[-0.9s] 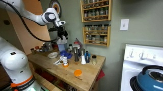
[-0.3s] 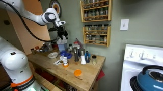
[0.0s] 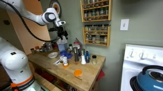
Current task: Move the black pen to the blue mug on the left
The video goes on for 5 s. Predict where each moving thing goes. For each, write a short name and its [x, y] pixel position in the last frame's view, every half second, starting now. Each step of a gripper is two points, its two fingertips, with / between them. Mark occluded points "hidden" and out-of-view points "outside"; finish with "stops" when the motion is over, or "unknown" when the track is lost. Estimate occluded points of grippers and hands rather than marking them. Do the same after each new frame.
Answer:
black pen: [70, 54] [70, 54] [70, 54] [70, 54] [70, 54] [70, 54] [69, 54] [69, 54] [68, 51] [62, 46] [60, 48]
gripper: [67, 39]/[63, 40] [66, 42]/[61, 42] [66, 48]/[61, 48] [66, 49]/[61, 49] [66, 51]/[62, 49] [70, 52]/[66, 50] [70, 54]/[67, 53] [70, 55]/[68, 55] [69, 51]/[68, 51] [62, 45]/[62, 45] [60, 48]/[59, 48]

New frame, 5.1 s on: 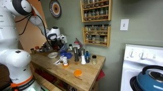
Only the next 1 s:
black pen: [60, 49] [63, 52] [64, 53]
gripper: [61, 48]/[60, 48] [63, 49]/[63, 49] [64, 51]/[62, 51]

